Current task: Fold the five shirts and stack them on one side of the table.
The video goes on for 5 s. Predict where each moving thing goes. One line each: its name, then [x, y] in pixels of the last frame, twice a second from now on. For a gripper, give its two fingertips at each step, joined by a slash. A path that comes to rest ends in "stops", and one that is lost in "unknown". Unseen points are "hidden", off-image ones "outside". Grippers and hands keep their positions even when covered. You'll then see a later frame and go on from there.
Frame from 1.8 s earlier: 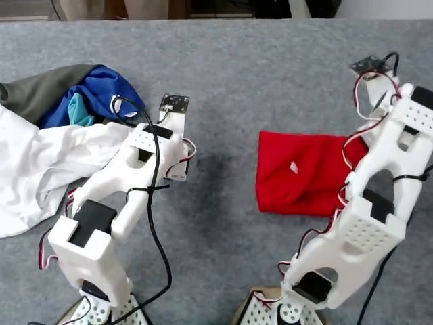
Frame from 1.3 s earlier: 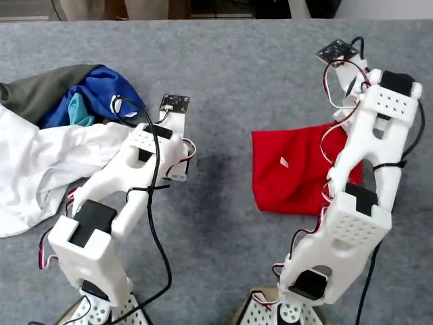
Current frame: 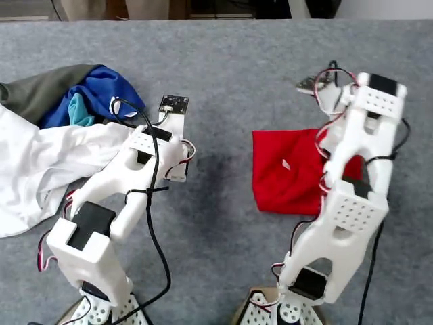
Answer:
right gripper: [327, 146]/[334, 153] [335, 146]/[341, 152] [315, 137]/[321, 143] [328, 144]/[334, 150] [335, 148]/[341, 155] [320, 146]/[325, 152] [315, 144]/[321, 150] [329, 147]/[334, 153] [332, 171]/[337, 176] [338, 190]/[344, 195] [322, 158]/[328, 162]

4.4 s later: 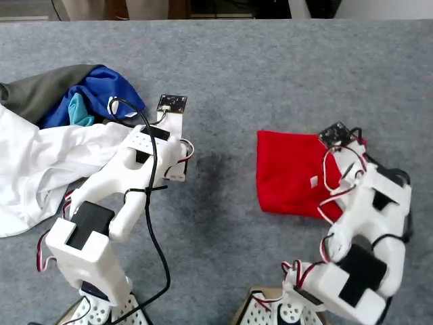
left gripper: [170, 172]/[177, 173] [170, 172]/[177, 173] [170, 172]/[177, 173] [170, 172]/[177, 173] [170, 172]/[177, 173] [170, 172]/[177, 173] [170, 172]/[177, 173] [170, 171]/[177, 173] [222, 158]/[232, 162] [250, 147]/[261, 151] [252, 143]/[261, 148]
right gripper: [342, 196]/[347, 201] [325, 164]/[331, 169] [326, 155]/[332, 160] [348, 182]/[353, 187] [362, 198]/[368, 203] [375, 196]/[382, 201] [350, 202]/[355, 207] [349, 216]/[354, 221] [364, 210]/[370, 215] [362, 210]/[367, 215] [362, 182]/[368, 187]

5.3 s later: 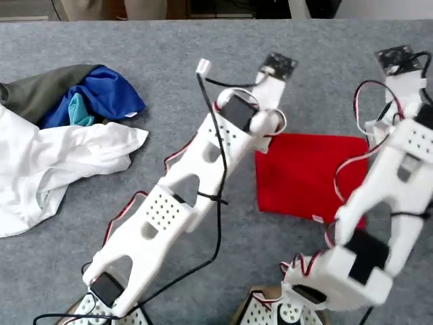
white printed shirt: [47, 164] [47, 164] [47, 164] [47, 164] [47, 164] [47, 164] [51, 169] [60, 157] [203, 200] [195, 199] [195, 199]
left gripper: [253, 142]/[261, 146] [256, 148]/[267, 151] [257, 177]/[266, 181] [257, 206]/[265, 211] [215, 185]/[226, 190] [162, 152]/[176, 155] [60, 169]/[75, 163] [76, 134]/[81, 133] [219, 183]/[226, 181] [92, 146]/[108, 133] [60, 204]/[78, 194]
right gripper: [369, 138]/[376, 142] [361, 140]/[368, 144] [358, 140]/[365, 143] [355, 139]/[362, 142] [367, 123]/[374, 127] [382, 104]/[390, 107] [378, 97]/[386, 100] [360, 91]/[367, 95] [360, 91]/[367, 95] [300, 112]/[306, 120] [242, 193]/[246, 210]

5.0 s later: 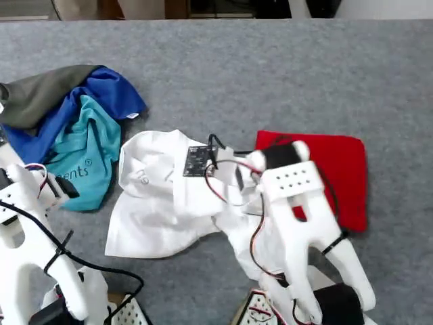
white printed shirt: [195, 199] [191, 187] [191, 177] [193, 172] [194, 172] [194, 172] [196, 171] [175, 158] [139, 147] [134, 158] [132, 168]
left gripper: [60, 204]/[78, 194] [61, 207]/[81, 199] [76, 204]/[96, 197] [116, 194]/[136, 185] [165, 185]/[185, 175] [191, 172]/[210, 166] [182, 137]/[191, 134] [124, 86]/[131, 82] [60, 68]/[67, 64] [44, 112]/[50, 109] [31, 146]/[38, 142]
right gripper: [242, 193]/[246, 210] [236, 146]/[240, 157] [229, 114]/[233, 120] [241, 114]/[246, 121] [283, 133]/[289, 142] [299, 150]/[306, 161] [298, 155]/[305, 167] [294, 162]/[302, 174] [249, 172]/[252, 189] [196, 186]/[204, 202] [196, 197]/[202, 204]

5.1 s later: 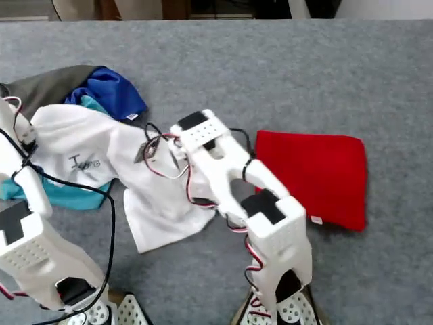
white printed shirt: [132, 170] [162, 190] [173, 207] [178, 214] [178, 213] [179, 210] [185, 204] [191, 200] [192, 200] [192, 200] [192, 194]
left gripper: [28, 152]/[35, 148] [40, 181]/[47, 178] [64, 209]/[71, 205] [80, 203]/[89, 196] [84, 178]/[93, 172] [82, 167]/[90, 162] stops
right gripper: [198, 200]/[204, 204] [258, 209]/[263, 214] [277, 232]/[282, 238] [284, 239]/[288, 247] [255, 241]/[262, 253] [232, 223]/[241, 235] [243, 185]/[248, 193] [252, 138]/[258, 149] [248, 137]/[254, 153] [248, 204]/[254, 221] [238, 205]/[245, 217]

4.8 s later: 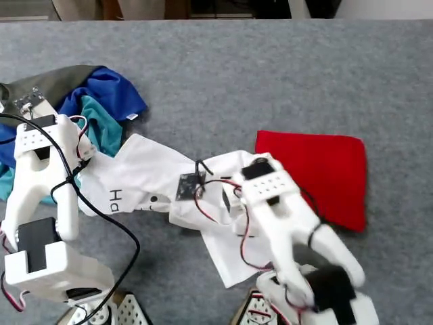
folded red shirt: [311, 178] [313, 177] [314, 177] [315, 176] [315, 176] [315, 176] [315, 176] [317, 175] [317, 174] [323, 162] [331, 144]
white printed shirt: [192, 200] [192, 186] [197, 184] [201, 183] stops
right gripper: [234, 219]/[242, 234] [244, 186]/[249, 191] [247, 186]/[253, 200] [247, 188]/[255, 208] [249, 187]/[258, 204] [311, 159]/[318, 173] [346, 136]/[353, 148] [345, 148]/[352, 158] [346, 146]/[351, 152] [352, 129]/[357, 135] [359, 112]/[365, 117]

